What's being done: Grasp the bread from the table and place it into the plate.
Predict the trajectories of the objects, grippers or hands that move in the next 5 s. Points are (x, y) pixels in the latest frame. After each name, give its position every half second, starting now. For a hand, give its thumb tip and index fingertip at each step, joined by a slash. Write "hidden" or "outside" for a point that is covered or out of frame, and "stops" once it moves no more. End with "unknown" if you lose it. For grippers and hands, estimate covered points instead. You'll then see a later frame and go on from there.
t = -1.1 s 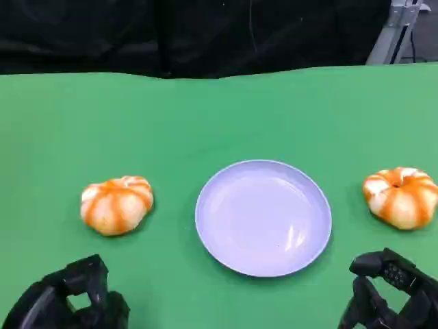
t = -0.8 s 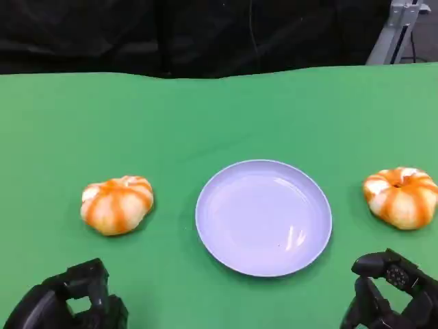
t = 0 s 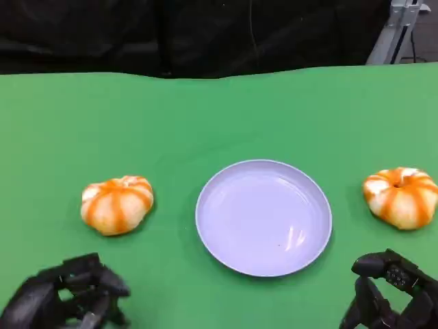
orange striped bread roll: (117, 205) (117, 205) (117, 205) (117, 205) (117, 205) (117, 205) (120, 205) (124, 201) (149, 181) (187, 169) (225, 186)
left robot hand: (108, 302)/(127, 292) (109, 240)/(111, 164) (115, 229)/(123, 153) (119, 227)/(127, 160) (119, 228)/(125, 171) (123, 228)/(127, 183) (125, 222)/(132, 182) (125, 208)/(135, 183) (147, 182)/(156, 170) (187, 173)/(193, 164) (229, 194)/(233, 187)
right robot hand: (361, 280)/(354, 269) (359, 275)/(351, 264) (356, 276)/(348, 265) (355, 277)/(347, 266) (354, 277)/(346, 266) (353, 278)/(345, 268) (352, 279)/(344, 268) (352, 279)/(344, 268) (353, 279)/(345, 268) (352, 279)/(344, 267) (348, 279)/(340, 267)

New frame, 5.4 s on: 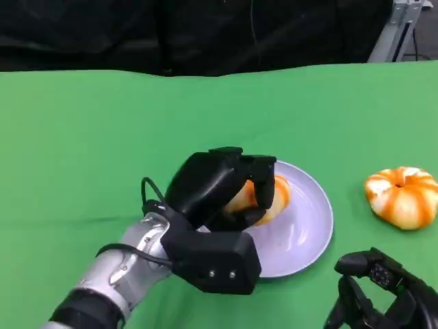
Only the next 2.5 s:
orange striped bread roll: (255, 199) (263, 220) stops
left robot hand: (263, 212)/(266, 205) (258, 240)/(280, 172) (253, 239)/(265, 158) (217, 226)/(220, 197) (137, 273)/(117, 272) (98, 298)/(77, 304)

